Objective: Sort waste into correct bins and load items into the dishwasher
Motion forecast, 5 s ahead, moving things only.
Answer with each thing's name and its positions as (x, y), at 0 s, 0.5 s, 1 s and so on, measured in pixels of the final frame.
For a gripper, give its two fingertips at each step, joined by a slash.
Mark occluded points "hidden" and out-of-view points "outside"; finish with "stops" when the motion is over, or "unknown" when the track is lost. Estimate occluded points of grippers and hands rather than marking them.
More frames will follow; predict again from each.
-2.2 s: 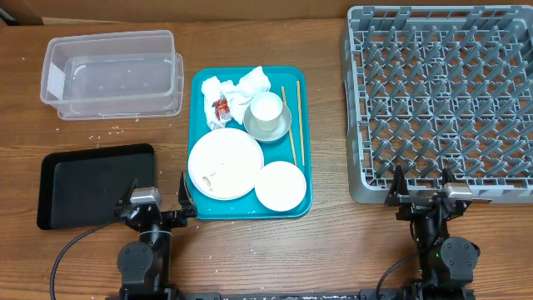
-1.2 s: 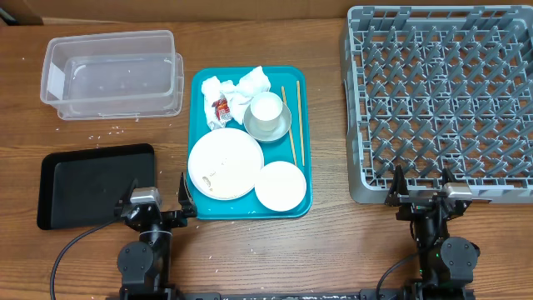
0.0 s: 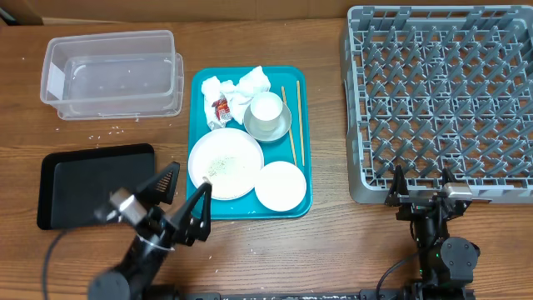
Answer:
large crumpled white napkin: (246, 92) (246, 92) (246, 92) (246, 92) (246, 92) (243, 92) (227, 74) (170, 71) (105, 83) stops
robot's left gripper: (177, 162)/(207, 182) (171, 87)/(213, 86) (196, 82)/(240, 79) (206, 87)/(235, 91) (216, 98)/(239, 100) (228, 102)/(228, 102) (220, 62)/(220, 62) (147, 17)/(147, 17) (95, 38)/(129, 11) (204, 68)/(233, 66) (205, 101)/(230, 102)

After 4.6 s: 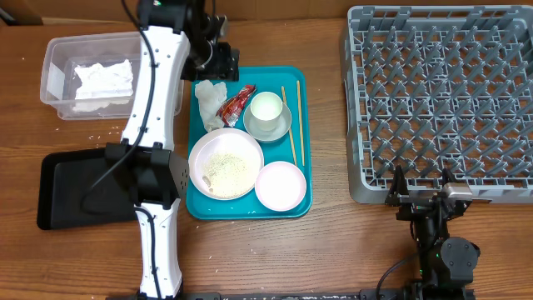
red snack wrapper: (236, 104) (236, 104) (236, 104) (236, 104) (235, 102) (234, 97) (213, 57) (163, 79) (143, 88) stops
robot's left gripper: (207, 76)/(237, 76) (208, 106)/(230, 108) (214, 102)/(231, 105) (220, 105)/(231, 107) (220, 106)/(231, 108) (223, 108)/(223, 108) (182, 27)/(182, 27) (126, 72)/(145, 38) (189, 54)/(207, 44) (215, 101)/(232, 98) (219, 119)/(228, 118)

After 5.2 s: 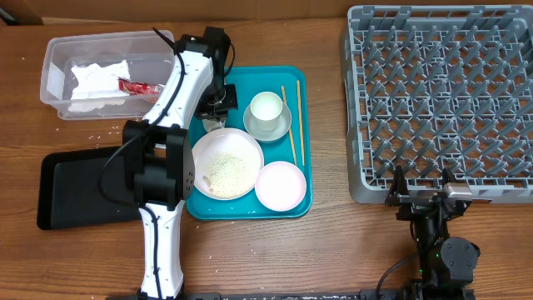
small crumpled white napkin: (213, 107) (191, 57) (123, 65) (127, 86) stops
robot's left gripper: (223, 119)/(223, 119) (195, 36)/(195, 36) (112, 29)/(112, 29) (110, 60)/(131, 42) (84, 41)/(128, 15) outside/(45, 30) (23, 89)/(66, 54) stops
robot's right gripper: (398, 167)/(444, 169) (399, 167)/(444, 169) (398, 167)/(444, 169) (399, 167)/(444, 169) (398, 167)/(444, 169) (399, 167)/(444, 169) (385, 176)/(421, 157) (446, 163)/(461, 142) (366, 18)/(408, 7) (235, 97)/(269, 82) (240, 113)/(263, 103)

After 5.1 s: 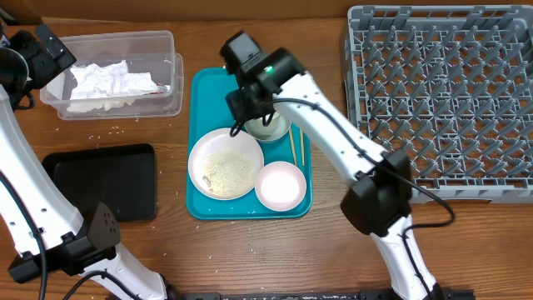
white cup: (266, 110) (266, 111) (266, 112) (262, 120) (261, 121) (261, 121) (261, 115) hidden (475, 38) (497, 59) (485, 65)
robot's right gripper: (240, 115)/(262, 106) (245, 113)/(261, 106) (254, 118)/(260, 116) (253, 78)/(253, 78) (250, 107)/(267, 101) (240, 132)/(255, 124) (254, 130)/(254, 130) (307, 43)/(307, 43) (494, 37)/(494, 37) (519, 53)/(519, 53) (503, 57)/(503, 57)

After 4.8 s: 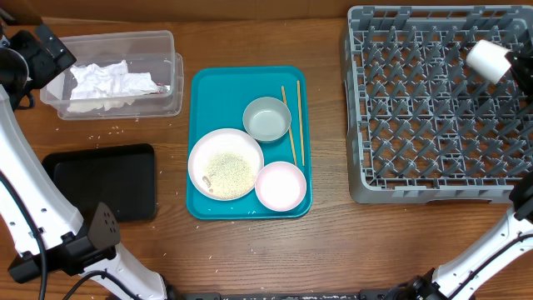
white cup: (489, 61) (477, 73) (480, 83) (482, 92) (485, 102) (485, 102) (485, 102) (489, 105) stops
robot's right gripper: (507, 54)/(507, 54) (493, 67)/(493, 67) (505, 85)/(503, 88) outside (480, 61)/(482, 63) (500, 88)/(501, 89) (486, 68)/(486, 68) (486, 96)/(486, 96) (494, 79)/(494, 79) (363, 36)/(388, 51) (245, 95)/(277, 88)

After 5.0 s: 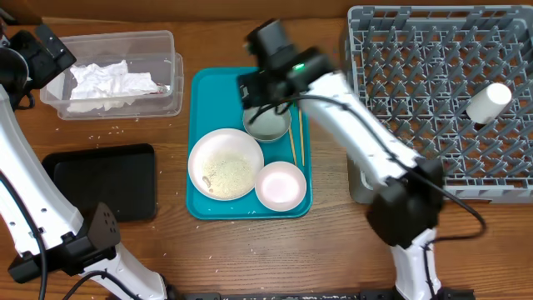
grey bowl: (267, 119) (267, 119) (267, 120) (267, 122) (272, 87) (349, 97) (427, 108) (505, 119) (495, 118) (491, 119) (503, 126)
robot's right gripper: (245, 95)/(277, 88) (241, 108)/(264, 105) (236, 127)/(252, 125) (246, 127)/(247, 127) (248, 73)/(248, 73) (415, 12)/(416, 12) (516, 68)/(516, 68) (514, 97)/(514, 97) (505, 98)/(505, 98) (514, 107)/(512, 110) outside

